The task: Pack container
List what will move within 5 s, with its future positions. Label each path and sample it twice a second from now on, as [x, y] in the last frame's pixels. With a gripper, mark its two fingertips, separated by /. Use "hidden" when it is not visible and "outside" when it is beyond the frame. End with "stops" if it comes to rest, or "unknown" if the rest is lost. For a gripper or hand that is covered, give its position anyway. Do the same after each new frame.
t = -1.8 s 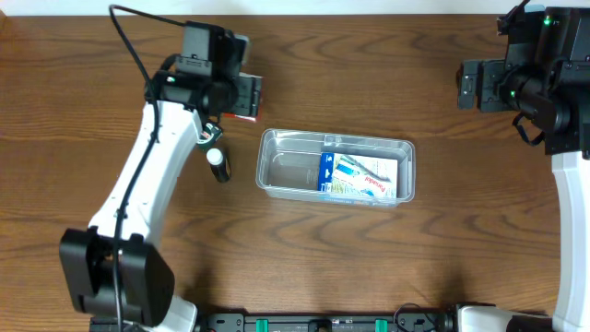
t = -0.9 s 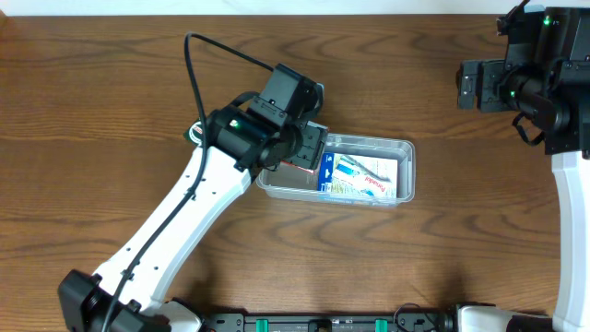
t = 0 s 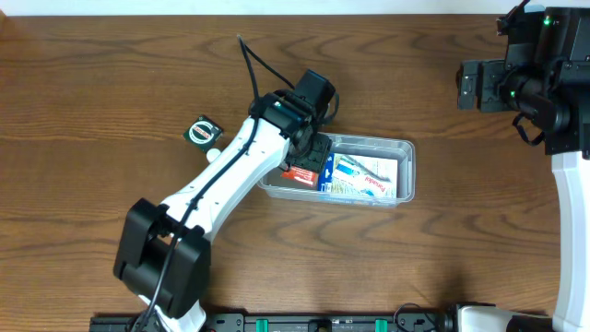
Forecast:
small red medicine box: [303, 167] [302, 170] [299, 171] [295, 171] [292, 171] [288, 171] [285, 171] [287, 171] [291, 172] stops
robot's left gripper: [292, 151]/[319, 160] [291, 159]/[317, 167] [291, 162]/[317, 171] [290, 158]/[323, 168] [284, 160]/[314, 175] [274, 153]/[303, 170] [275, 159]/[303, 175] [274, 164]/[303, 173] [279, 168]/[309, 174] [280, 170]/[311, 173] [276, 170]/[317, 173]

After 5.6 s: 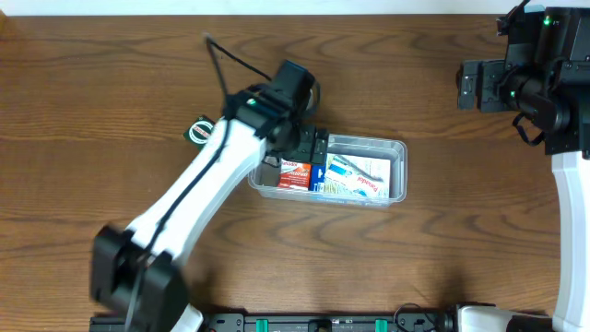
robot's left gripper: [277, 143]/[321, 151] [193, 104]/[242, 122] [173, 114]/[214, 130] [181, 126]/[218, 142] [178, 125]/[215, 141] [181, 128]/[217, 143] [194, 129]/[224, 143] [201, 133]/[228, 142] stops

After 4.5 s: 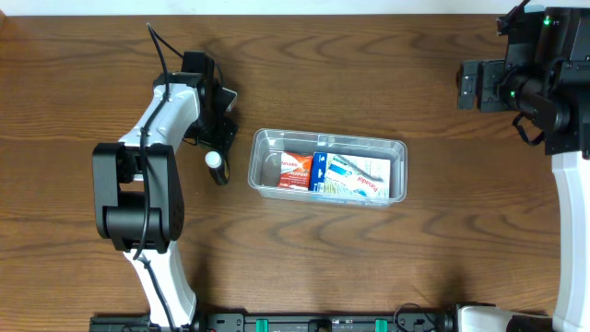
small green box with round logo: [210, 133] [210, 133] hidden hidden hidden [200, 113] hidden hidden hidden hidden [302, 166]
robot's left gripper: [201, 135]/[227, 146] [201, 135]/[227, 146] [201, 138]/[228, 149] [202, 138]/[228, 148] [202, 140]/[226, 146] [190, 117]/[217, 119] [226, 132]/[255, 136] [280, 154]/[308, 160] [290, 166]/[315, 171] [289, 170]/[314, 174] [286, 168]/[311, 172]

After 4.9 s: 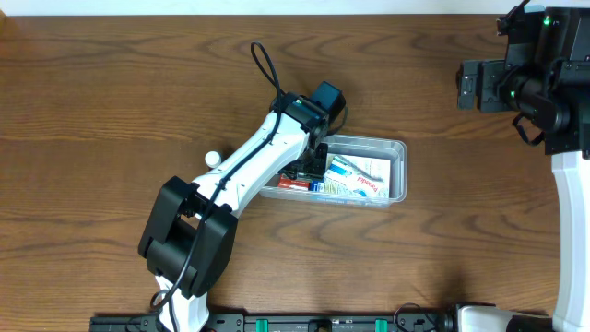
robot's left gripper: [286, 168]/[311, 173] [286, 168]/[311, 172] [285, 172]/[310, 177] [282, 172]/[316, 179] [284, 152]/[325, 160] [203, 142]/[252, 142] [180, 151]/[226, 145] [189, 165]/[232, 160] [200, 165]/[223, 163] [209, 164]/[224, 162] [212, 165]/[223, 163]

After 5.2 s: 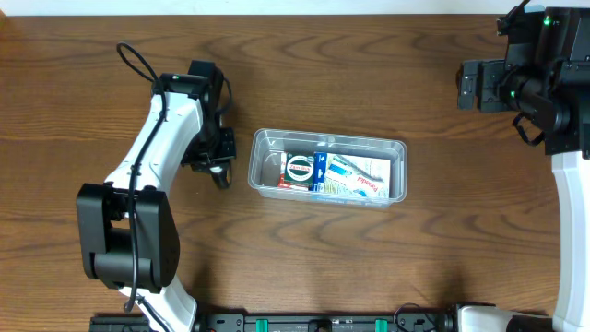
dark bottle with white cap: [219, 172] [227, 157] [245, 150] [268, 159] [269, 165] stops
robot's left gripper: [212, 169]/[222, 167] [205, 150]/[217, 149] [241, 145]/[253, 146] [260, 148]/[271, 150] [263, 152]/[274, 154] [261, 166]/[272, 167] [255, 165]/[280, 166] [243, 146]/[282, 149] [187, 172]/[247, 167] [152, 212]/[211, 212] [151, 233]/[212, 230]

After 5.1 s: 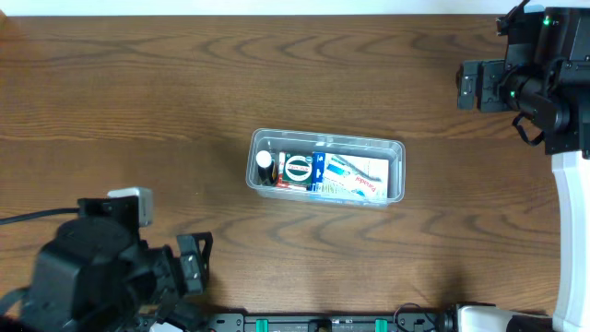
robot's left gripper: [151, 233]/[211, 227] [142, 187]/[190, 170] [136, 187]/[177, 168] [143, 195]/[179, 175] [139, 200]/[177, 179] stops
robot's right gripper: [459, 75]/[519, 72] [459, 75]/[519, 72] [459, 75]/[519, 72] [459, 75]/[519, 72] [459, 75]/[519, 72] [459, 75]/[519, 72] [459, 75]/[519, 72] [430, 96]/[497, 77] [528, 191]/outside [483, 192]/[555, 184] [448, 177]/[507, 169]

